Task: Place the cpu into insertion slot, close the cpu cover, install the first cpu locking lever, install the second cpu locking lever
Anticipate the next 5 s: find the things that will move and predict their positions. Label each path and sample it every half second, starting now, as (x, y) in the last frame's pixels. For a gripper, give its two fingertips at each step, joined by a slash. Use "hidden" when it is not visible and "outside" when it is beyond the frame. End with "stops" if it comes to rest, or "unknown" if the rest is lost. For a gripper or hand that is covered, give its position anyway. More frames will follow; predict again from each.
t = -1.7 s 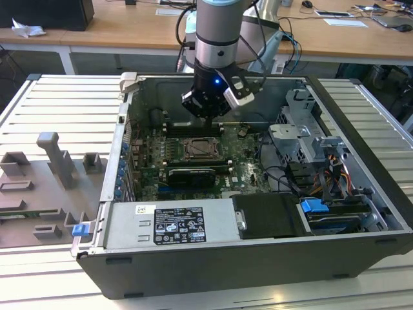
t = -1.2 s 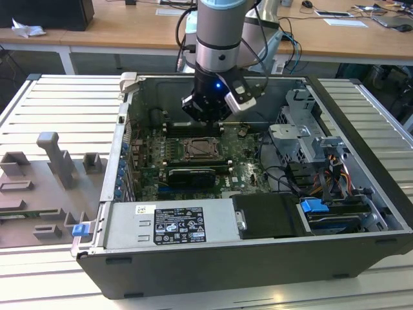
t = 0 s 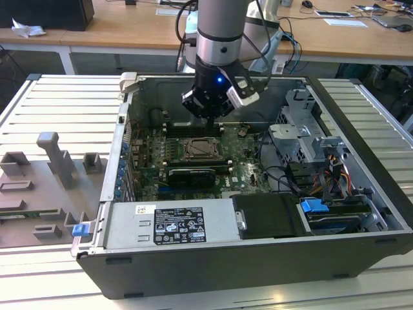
gripper: (209, 130)/(209, 130) (210, 133)/(210, 133) (211, 138)/(210, 138) (212, 144)/(211, 144) (211, 146)/(211, 146) (208, 149)/(208, 149) (207, 149)/(207, 149) (205, 150)/(205, 150) (202, 150)/(202, 150) stops

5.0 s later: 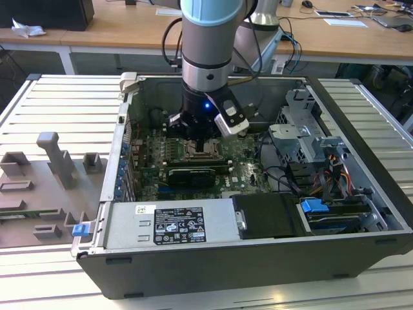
gripper: (200, 151)/(200, 151) (198, 151)/(198, 151) (197, 151)/(196, 151) (195, 152)/(194, 152) (194, 152)/(194, 153) (194, 152)/(193, 152) (194, 153)/(193, 153) (193, 154)/(192, 154) (190, 156)/(190, 156) stops

